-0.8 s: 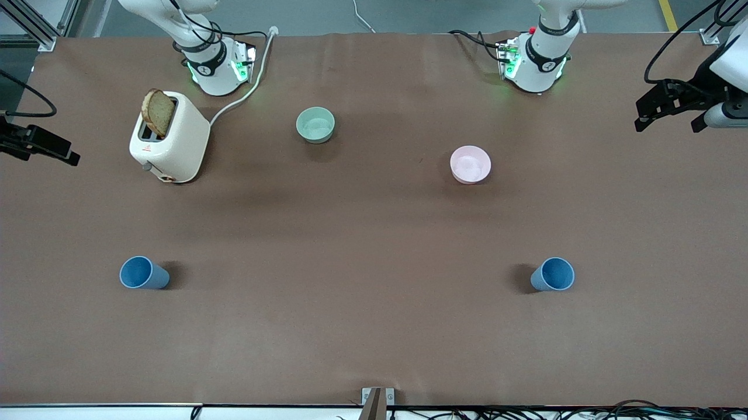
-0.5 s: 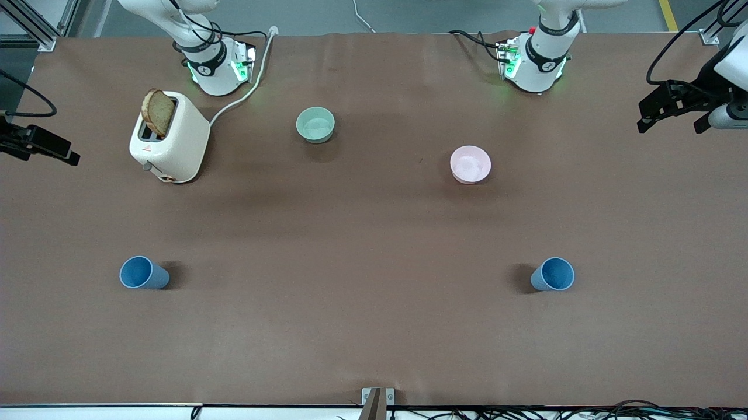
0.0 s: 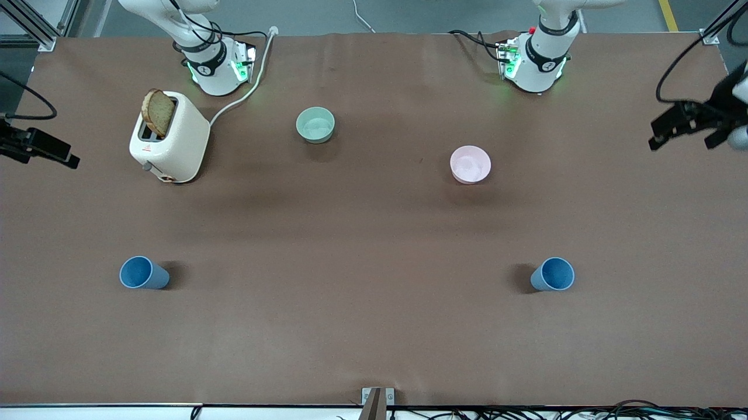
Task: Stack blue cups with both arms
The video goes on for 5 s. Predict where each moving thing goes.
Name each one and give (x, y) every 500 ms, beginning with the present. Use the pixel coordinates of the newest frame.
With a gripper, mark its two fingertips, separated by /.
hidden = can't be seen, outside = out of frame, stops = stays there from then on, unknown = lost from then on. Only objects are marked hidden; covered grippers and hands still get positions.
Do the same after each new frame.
blue cup: (144, 273) (144, 273) (144, 273) (144, 273) (144, 273) (142, 273) (140, 272) (189, 258) (253, 237) (299, 226) (338, 220)
blue cup: (553, 274) (553, 274) (553, 274) (552, 275) (552, 275) (513, 268) (436, 253) (386, 235) (371, 228) stops
robot's left gripper: (653, 147)/(704, 145) (626, 229)/(668, 224) (589, 278)/(617, 266) (561, 280)/(583, 269) (560, 274)/(571, 269) (563, 277)/(564, 276) (453, 251)/(455, 250) (392, 227)/(393, 227) (380, 225)/(384, 223) (396, 233)/(425, 222) (549, 217)/(598, 204)
robot's right gripper: (31, 159)/(76, 164) (27, 230)/(69, 229) (66, 269)/(103, 269) (93, 277)/(127, 276) (114, 278)/(136, 278) (125, 281)/(127, 280) (116, 278)/(118, 278) (169, 257)/(172, 258) (240, 239)/(242, 239) (298, 210)/(300, 211) (338, 205)/(340, 205)

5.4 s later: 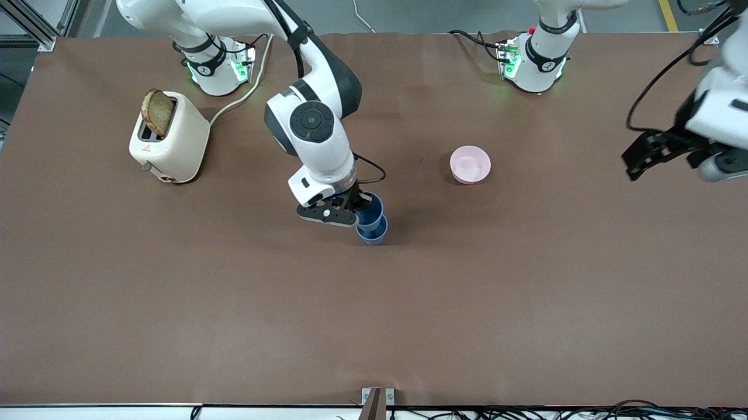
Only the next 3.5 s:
robot's left gripper: (632, 176)/(688, 165) (658, 146)/(709, 139) (615, 141)/(663, 138) (614, 141)/(661, 139) (615, 141)/(663, 138) stops
robot's right gripper: (350, 211)/(353, 211) (354, 215)/(356, 215) (353, 216)/(355, 217) (349, 216)/(358, 218) (296, 220)/(331, 230) (137, 193)/(175, 212) (12, 159)/(56, 173) outside/(43, 156)

